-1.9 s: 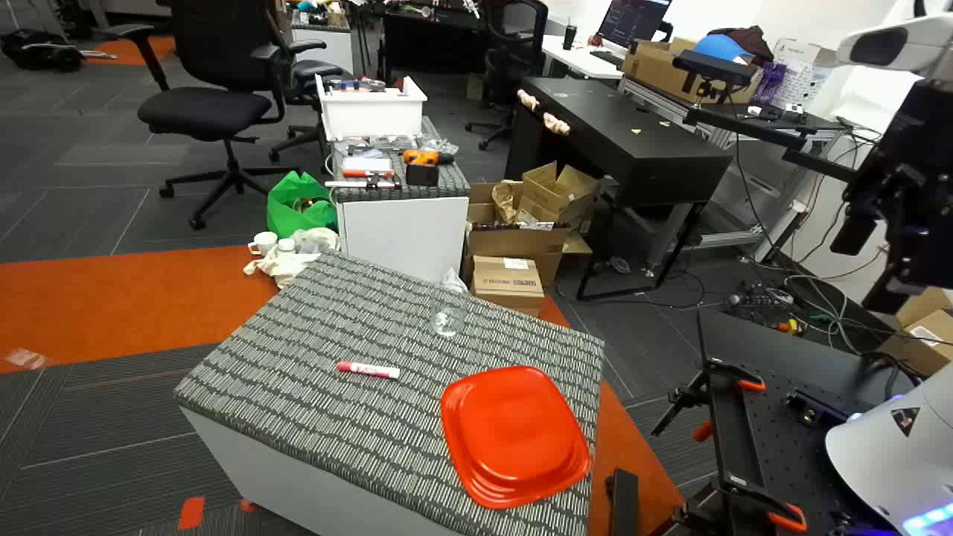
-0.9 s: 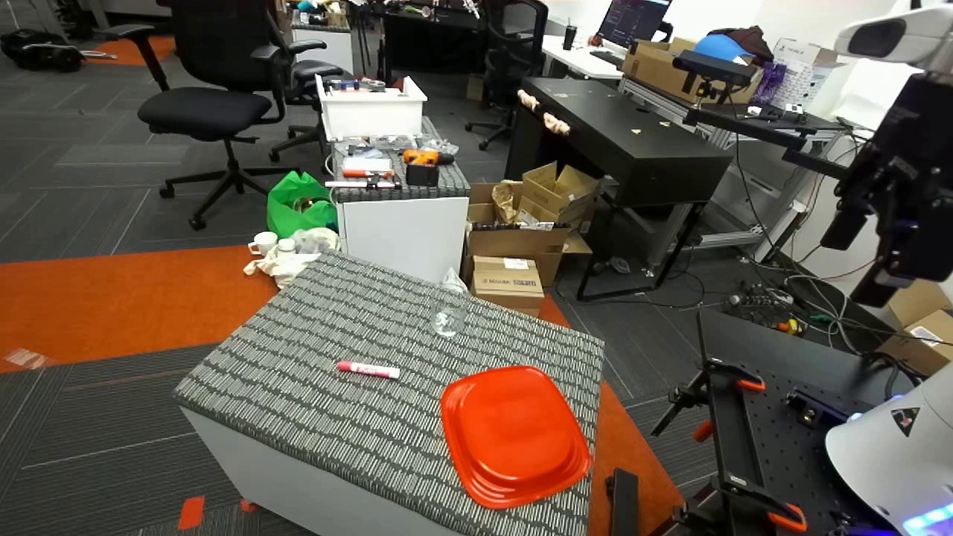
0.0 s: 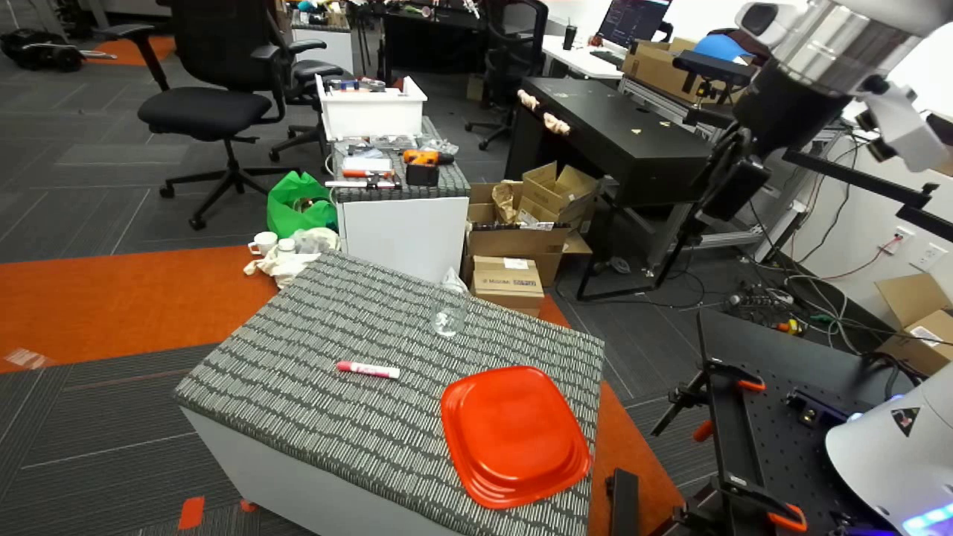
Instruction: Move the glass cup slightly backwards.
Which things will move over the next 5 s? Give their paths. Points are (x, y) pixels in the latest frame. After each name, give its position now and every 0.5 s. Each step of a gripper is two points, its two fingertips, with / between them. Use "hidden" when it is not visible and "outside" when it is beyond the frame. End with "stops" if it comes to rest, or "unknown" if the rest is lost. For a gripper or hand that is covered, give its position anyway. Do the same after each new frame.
gripper: (693, 191)/(686, 229) (639, 189)/(623, 221) (595, 197)/(574, 225) (570, 221)/(547, 249) (559, 242)/(536, 270) (557, 241)/(535, 269) (535, 256)/(512, 282) (515, 256)/(495, 284) (487, 261)/(468, 289) (471, 273)/(453, 301) (462, 283)/(446, 312)

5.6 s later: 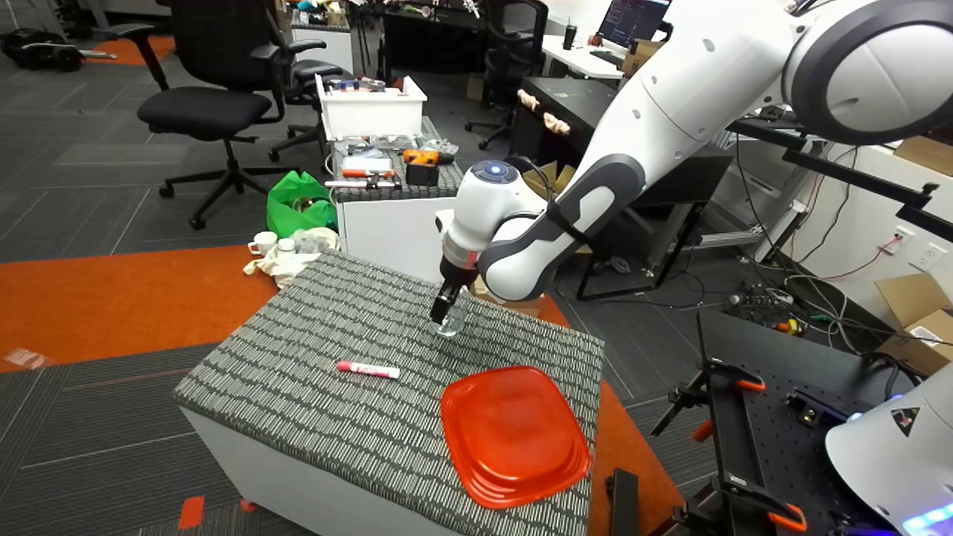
clear glass cup: (448, 313) (448, 313) (448, 313) (447, 313) (444, 312) (441, 311) (438, 310) (430, 322) (422, 344) (418, 367) (412, 391)
gripper: (453, 290)/(438, 319) (448, 296)/(433, 325) (445, 304)/(431, 332) (441, 317)/(436, 328) (440, 319)/(440, 320) (439, 312)/(439, 313) (433, 311)/(432, 312) (424, 328)/(423, 330) (418, 352)/(418, 354) (419, 375)/(419, 377) (412, 399)/(413, 401)

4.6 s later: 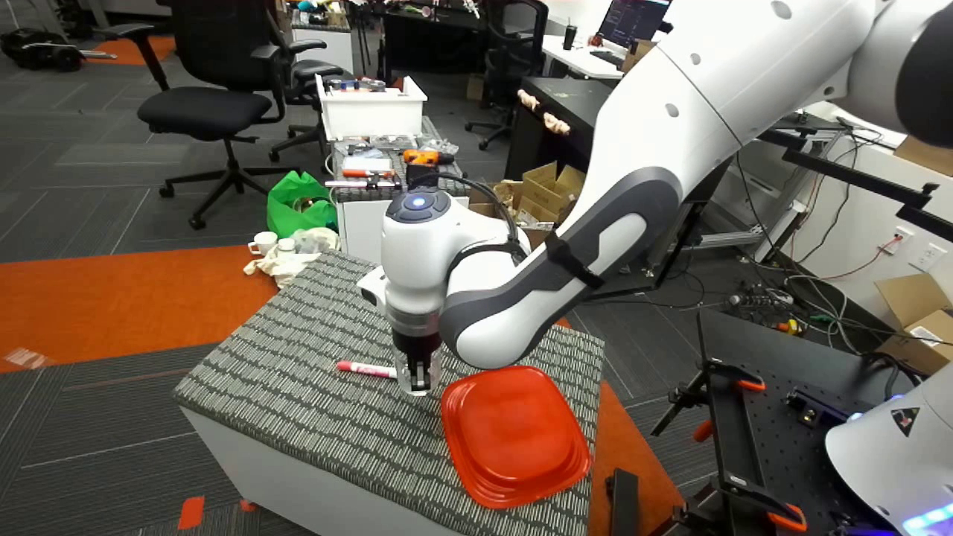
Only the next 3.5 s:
clear glass cup: (417, 371) (411, 396) (407, 414) stops
gripper: (417, 379)/(417, 381) (412, 404)/(412, 406) (407, 422)/(408, 425) (408, 430)/(409, 433) (398, 421)/(404, 439) (394, 394)/(403, 438) (400, 374)/(402, 425) (413, 338)/(401, 388)

